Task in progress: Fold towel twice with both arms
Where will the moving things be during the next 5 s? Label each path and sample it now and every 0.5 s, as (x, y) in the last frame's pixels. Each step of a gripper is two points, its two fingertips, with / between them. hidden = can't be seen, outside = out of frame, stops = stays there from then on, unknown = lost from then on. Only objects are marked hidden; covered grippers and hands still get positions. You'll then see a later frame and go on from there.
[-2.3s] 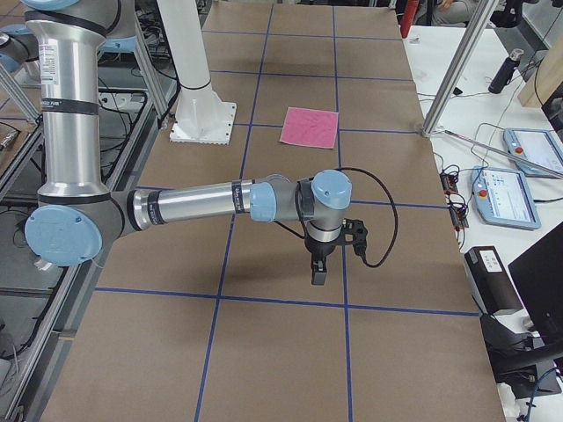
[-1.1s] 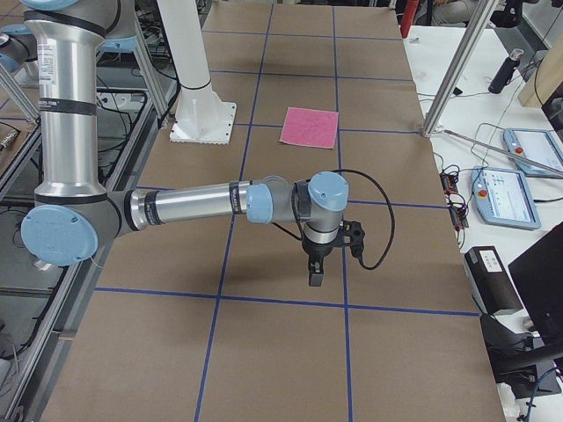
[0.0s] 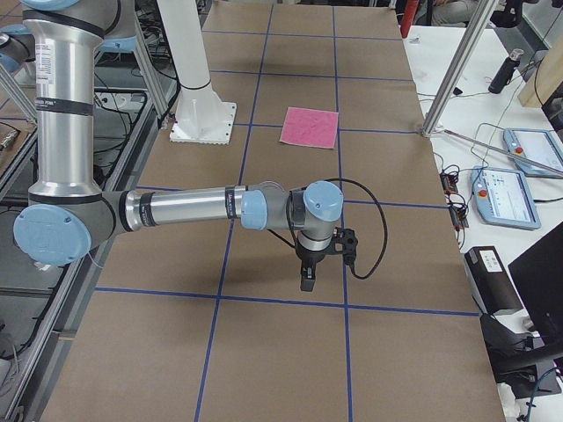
robot's left gripper: outside/(310, 5) (316, 3)/(318, 8) (317, 23)/(320, 28) (316, 40)/(321, 44) (315, 53)/(321, 58) (313, 58)/(320, 63) stops
robot's right gripper: (306, 258)/(305, 287) (304, 245)/(305, 273) (309, 211)/(311, 236) (315, 169)/(311, 190) (306, 132)/(297, 150) (300, 121)/(288, 135) (294, 127)/(281, 139) (291, 132)/(279, 141) (288, 134)/(277, 142) (285, 137)/(280, 141) (284, 138)/(282, 140)

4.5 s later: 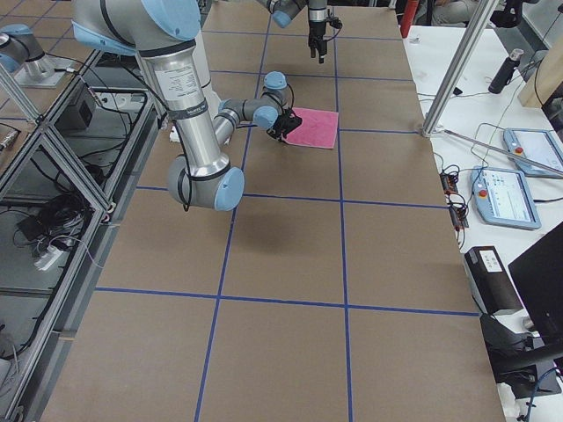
robot's left gripper: (313, 58)/(320, 63) (313, 58)/(320, 63) (313, 58)/(320, 63) (313, 58)/(320, 63) (313, 59)/(320, 64) (311, 67)/(320, 72) (304, 83)/(313, 89) (287, 97)/(296, 104) (285, 104)/(290, 110) (282, 103)/(291, 111) (280, 106)/(289, 114)

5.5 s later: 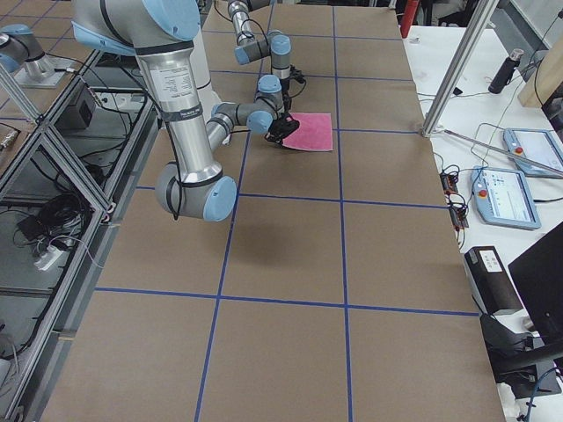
robot's left gripper: (278, 110)/(285, 116) (278, 111)/(283, 116) (279, 113)/(282, 115) (280, 113)/(280, 113) (280, 111)/(280, 111) (278, 107)/(278, 107) (277, 106)/(277, 106) (294, 105)/(294, 105) (310, 105)/(310, 105) (315, 106)/(315, 106) (317, 108)/(317, 108)
robot's right gripper: (281, 144)/(281, 144) (281, 143)/(281, 144) (281, 143)/(281, 144) (281, 143)/(281, 144) (281, 143)/(281, 143) (279, 139)/(279, 139) (276, 134)/(276, 134) (287, 136)/(287, 136) (302, 137)/(302, 138) (311, 137)/(311, 137) (313, 139)/(312, 139)

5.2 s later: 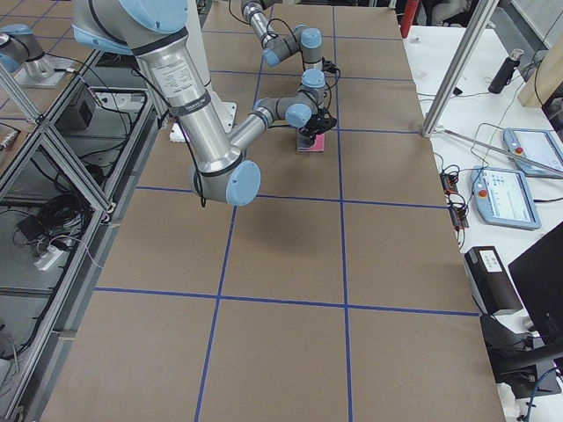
robot's right gripper: (313, 139)/(313, 139) (315, 140)/(315, 140) (322, 137)/(316, 140) (324, 134)/(313, 140) (310, 135)/(299, 140) (302, 138)/(293, 142) (301, 141)/(293, 143) (300, 143)/(295, 145) (299, 143)/(298, 144) stops

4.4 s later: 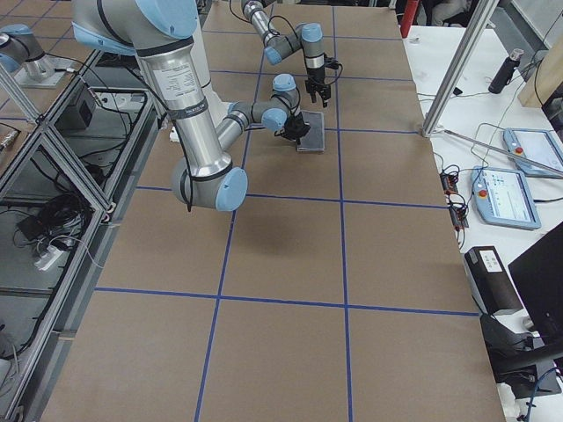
pink and grey towel: (311, 131) (311, 131) (311, 131) (311, 131) (310, 131) (309, 130) (296, 129) (283, 127) stops
robot's left gripper: (315, 103)/(325, 107) (315, 102)/(325, 107) (315, 103)/(325, 107) (315, 103)/(325, 107) (314, 103)/(325, 107) (315, 103)/(325, 107) (314, 102)/(324, 106) (312, 101)/(322, 104) (306, 101)/(316, 106) (292, 106)/(300, 111) (287, 109)/(293, 114)
robot's right gripper: (299, 143)/(299, 143) (299, 141)/(299, 141) (303, 142)/(298, 144) (304, 144)/(297, 146) (300, 145)/(298, 146) (295, 141)/(295, 141) (273, 129)/(273, 129) (261, 121)/(254, 123) (285, 122)/(267, 128) (310, 131)/(291, 139) (313, 134)/(294, 142)

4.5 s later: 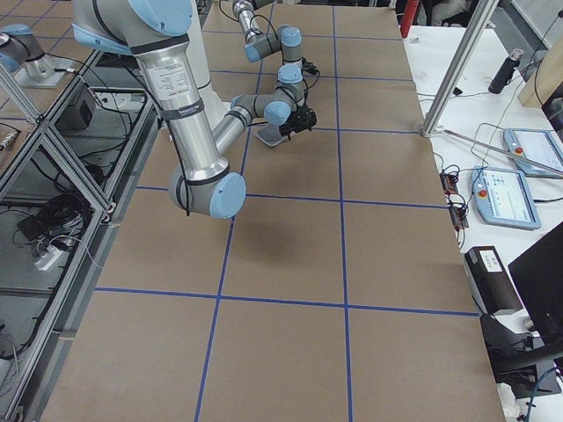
pink and grey towel: (283, 127) (283, 127) (283, 127) (284, 127) (290, 126) (295, 125) (302, 125) (311, 124) stops
robot's left gripper: (291, 106)/(299, 111) (287, 109)/(292, 114) (287, 111)/(292, 115) (289, 113)/(290, 114) (291, 113)/(291, 113) (305, 108)/(305, 108) (324, 112)/(324, 112) (337, 109)/(338, 110) (332, 104)/(341, 108) (308, 101)/(319, 105) (291, 105)/(302, 109)
robot's right gripper: (310, 132)/(292, 140) (313, 134)/(294, 142) (313, 134)/(294, 142) (313, 134)/(294, 142) (313, 134)/(295, 142) (318, 135)/(299, 144) (321, 136)/(302, 145) (321, 137)/(302, 146) (324, 137)/(304, 145) (329, 134)/(310, 144) (331, 134)/(314, 147)

